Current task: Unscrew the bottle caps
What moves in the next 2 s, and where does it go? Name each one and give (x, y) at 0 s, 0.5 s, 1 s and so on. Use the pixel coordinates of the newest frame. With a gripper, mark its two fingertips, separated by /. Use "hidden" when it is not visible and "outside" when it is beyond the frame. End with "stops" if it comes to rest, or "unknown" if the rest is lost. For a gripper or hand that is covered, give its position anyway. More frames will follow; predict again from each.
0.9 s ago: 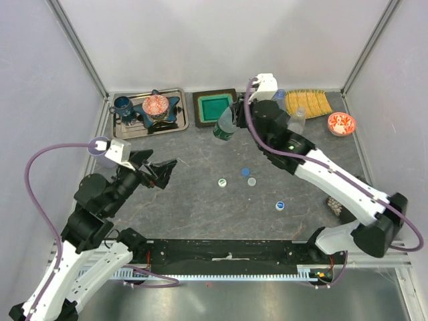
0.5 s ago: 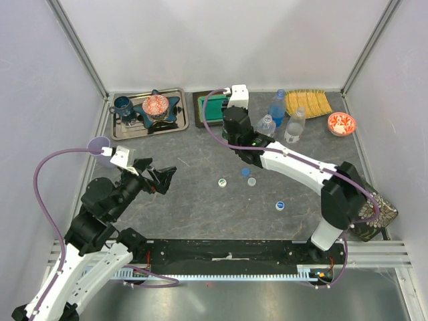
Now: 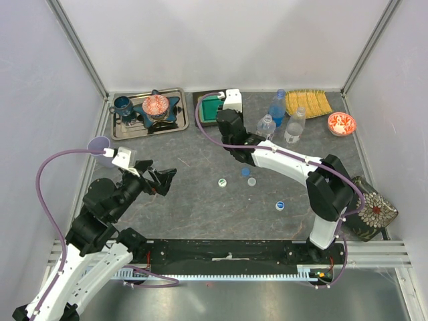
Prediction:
robot's left gripper: (154, 160)/(175, 168) (154, 161)/(176, 168) (155, 161)/(177, 168) (156, 161)/(177, 168) (163, 162)/(184, 166)
robot's right gripper: (229, 115)/(236, 114) (231, 116)/(239, 116) (227, 119)/(243, 117) (224, 117)/(244, 115) (255, 98)/(283, 100)

